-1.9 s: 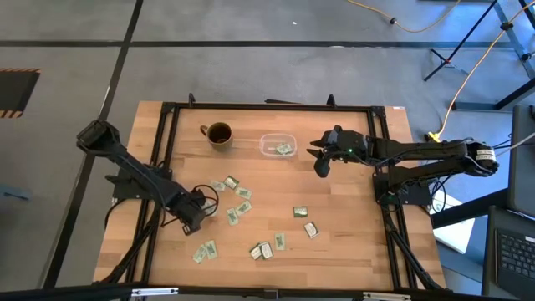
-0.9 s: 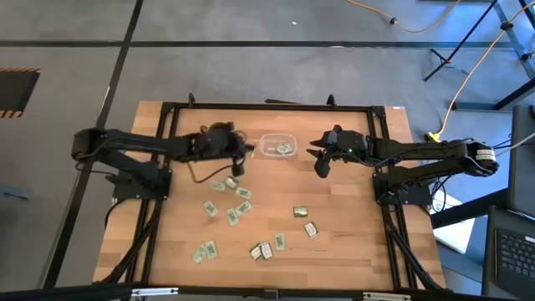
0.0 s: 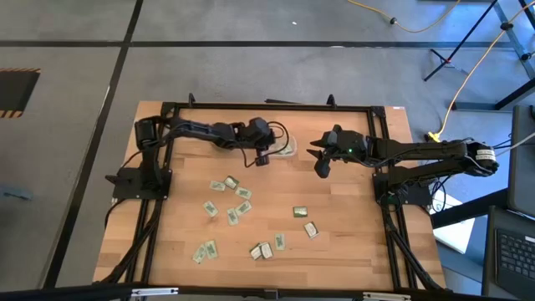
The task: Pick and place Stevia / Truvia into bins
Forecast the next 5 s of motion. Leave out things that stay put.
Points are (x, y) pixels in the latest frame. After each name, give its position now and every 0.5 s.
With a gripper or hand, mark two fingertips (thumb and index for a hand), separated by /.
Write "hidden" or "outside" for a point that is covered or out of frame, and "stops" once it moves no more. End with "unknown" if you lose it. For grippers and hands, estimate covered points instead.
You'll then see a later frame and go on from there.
robot's left gripper: (271, 143)/(271, 143) (269, 135)/(270, 138) (255, 154)/(255, 157) (224, 199)/(224, 202) (212, 205)/(213, 207) (213, 206)/(213, 211) (210, 209)/(211, 212) (211, 211)/(211, 212) (233, 191)/(233, 192) (267, 147)/(267, 148) (269, 143)/(269, 144)

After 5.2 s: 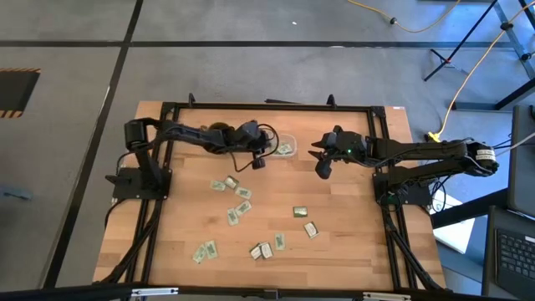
robot's left gripper: (270, 145)/(271, 146) (270, 145)/(270, 146) (271, 141)/(271, 144) (243, 177)/(243, 179) (223, 224)/(222, 226) (215, 247)/(214, 252) (213, 252)/(212, 255) (212, 251)/(212, 253) (209, 245)/(208, 248) (210, 247)/(210, 247) (242, 205)/(242, 205)

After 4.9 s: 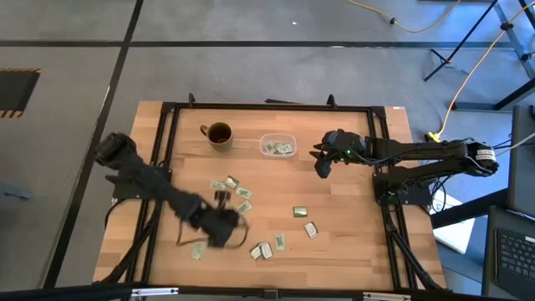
robot's left gripper: (233, 219)/(233, 219) (270, 159)/(270, 159) (276, 148)/(276, 148) (274, 144)/(274, 145) (272, 146)/(272, 151) (236, 208)/(235, 212) (211, 242)/(212, 247) (197, 248)/(199, 252) stops

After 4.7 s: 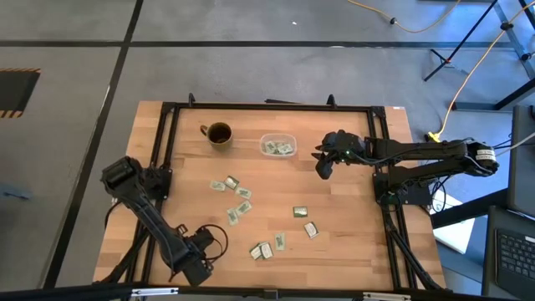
robot's left gripper: (196, 250)/(198, 253) (196, 251)/(198, 253) (199, 254)/(200, 254) (207, 255)/(208, 257) (205, 255)/(206, 257) (206, 256)/(206, 256) (217, 246)/(217, 246) (246, 196)/(246, 196) (274, 151)/(274, 151) (274, 146)/(274, 146) (272, 142)/(273, 144)

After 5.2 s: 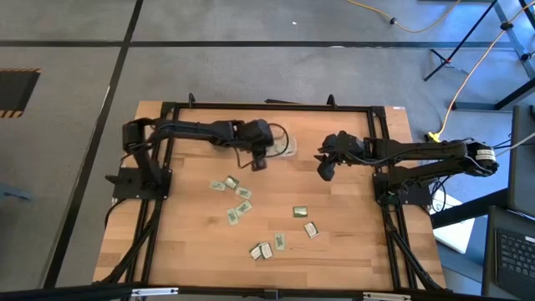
green and white sweetener packet: (243, 192) hidden hidden hidden hidden hidden hidden hidden hidden (273, 145) (273, 145)
robot's left gripper: (267, 148)/(268, 151) (248, 188)/(247, 190) (246, 193)/(245, 196) (245, 194)/(245, 196) (244, 195)/(244, 195) (261, 180)/(261, 180) (280, 143)/(280, 143) (277, 147)/(277, 147) (276, 144)/(277, 148) (268, 151)/(268, 156) (240, 176)/(241, 180)

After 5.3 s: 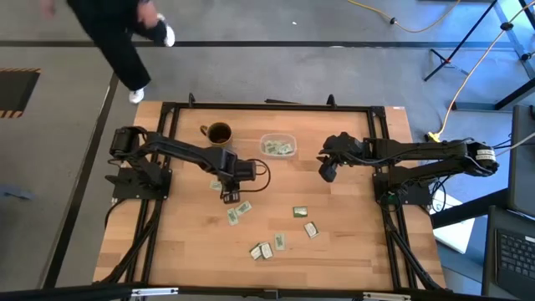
hand on the left: (53, 13)/(48, 18) (17, 87)/(12, 91) outside outside outside outside outside outside outside outside outside
hand on the right: (140, 20)/(147, 27) (127, 98)/(135, 101) (95, 182)/(104, 184) outside outside outside outside outside outside outside outside
robot's left gripper: (235, 181)/(235, 186) (232, 183)/(232, 186) (231, 183)/(231, 184) (239, 184)/(239, 184) (275, 150)/(275, 150) (277, 146)/(277, 146) (274, 143)/(275, 146) (241, 167)/(242, 170) (219, 182)/(220, 185) (216, 187)/(217, 189) (215, 190)/(216, 191)

